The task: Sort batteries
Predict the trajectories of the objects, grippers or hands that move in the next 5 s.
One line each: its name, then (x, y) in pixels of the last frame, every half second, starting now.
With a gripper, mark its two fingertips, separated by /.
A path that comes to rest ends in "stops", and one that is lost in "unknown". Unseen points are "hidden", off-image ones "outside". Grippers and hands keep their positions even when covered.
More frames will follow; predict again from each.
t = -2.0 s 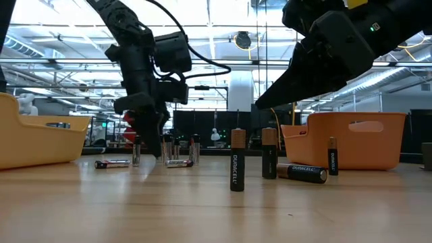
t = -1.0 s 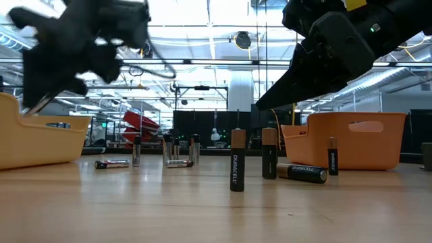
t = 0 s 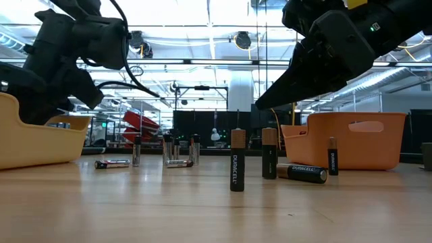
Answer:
yellow plastic bin: (32, 133) (32, 133) (32, 133) (44, 133) (45, 133) (49, 133) (53, 133) stops
robot's left gripper: (19, 145)/(8, 145) (34, 147)/(24, 146) (65, 145)/(56, 146) (92, 141)/(85, 144) (92, 141)/(85, 144) (111, 137)/(105, 141) (102, 119)/(97, 120) (135, 99)/(132, 99) (136, 122)/(128, 122) (140, 147)/(134, 150) (145, 157)/(140, 161)

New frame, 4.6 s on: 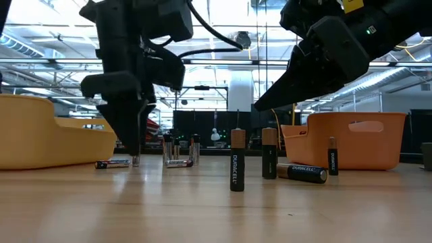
silver Energizer battery: (167, 150) (167, 150) (167, 150) (167, 150) (167, 150) (167, 150) (167, 150) (166, 148) (160, 137) hidden hidden
robot's left gripper: (141, 150)/(134, 154) (144, 157)/(140, 161) (137, 162)/(136, 163) (125, 112)/(123, 112) (72, 109)/(68, 111) (138, 97)/(139, 93) (157, 136)/(160, 139) (169, 143)/(173, 147) (165, 142)/(166, 143) (85, 93)/(84, 93) (134, 63)/(133, 55)

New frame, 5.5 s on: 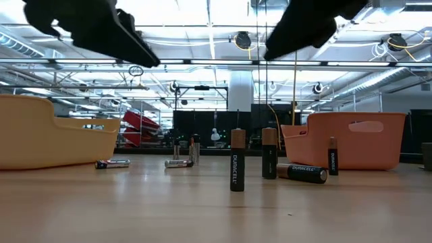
large black and copper Duracell battery: (269, 153) (269, 153) (269, 153) (269, 153) (269, 153) (269, 153) (269, 153) (258, 135) hidden hidden hidden
robot's left gripper: (160, 62)/(154, 62) outside (169, 15)/(168, 5) (164, 16)/(160, 6) (156, 12)/outside (151, 11)/outside (151, 11)/outside (159, 3)/outside (159, 9)/(164, 8) (158, 4)/(164, 5) (163, 24)/(170, 25)
robot's right gripper: (268, 46)/(266, 57) (293, 59)/(287, 75) (268, 112)/(266, 115) (264, 134)/(262, 133) (258, 131)/(258, 132) (265, 147)/(264, 146) (263, 160)/(262, 159) (248, 168)/(248, 167) (212, 109)/(213, 108) (235, 84)/(235, 84) (276, 80)/(276, 80)

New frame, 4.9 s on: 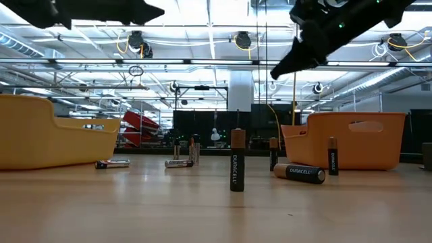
robot's left gripper: (157, 12)/(164, 13) (178, 64)/(184, 65) (179, 60)/(185, 60) (181, 62)/(186, 61) (182, 68)/(186, 68) (181, 68)/(185, 68) (179, 67)/(185, 66) (184, 76)/(189, 75) (185, 77)/(189, 75) (186, 81)/(189, 79) (185, 83)/(188, 81)
robot's right gripper: (271, 74)/(271, 75) (282, 91)/(282, 91) (303, 84)/(303, 84) (321, 98)/(326, 104) (285, 83)/(287, 87) (273, 81)/(275, 86) (275, 86)/(276, 91) (274, 82)/(274, 86) (274, 89)/(273, 93) (269, 120)/(264, 123) (276, 150)/(269, 150)

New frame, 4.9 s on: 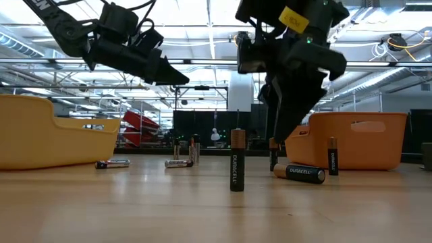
robot's right gripper: (276, 143)/(269, 144) (276, 167)/(270, 165) (268, 164)/(267, 164) (277, 96)/(278, 96) (328, 102)/(329, 103) (339, 115)/(341, 115) (333, 113)/(335, 114) (314, 105)/(317, 108) (281, 79)/(281, 83) (306, 100)/(302, 107) (337, 137)/(322, 137)

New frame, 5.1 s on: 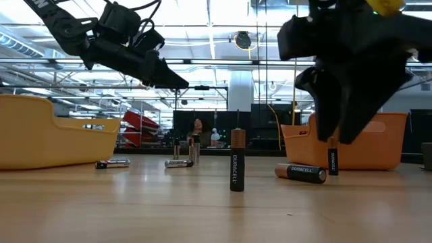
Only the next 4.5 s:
small black and copper Duracell battery: (333, 157) (333, 157) (330, 138) (326, 107) (321, 76) hidden hidden hidden hidden hidden
robot's left gripper: (186, 87)/(188, 85) (185, 88)/(187, 86) (185, 89)/(187, 87) (185, 89)/(187, 87) (184, 91)/(186, 89) (184, 92)/(185, 90) (184, 91)/(186, 89) (183, 93)/(185, 91) (181, 98)/(182, 97) (180, 99)/(182, 97)
robot's right gripper: (342, 142)/(323, 140) (341, 148)/(325, 145) (334, 161)/(325, 158) (318, 141)/(317, 141) (318, 77)/(318, 77) (352, 104)/(352, 103) (348, 103)/(350, 101) (258, 62)/(261, 76) (234, 60)/(233, 82) (229, 107)/(225, 117)

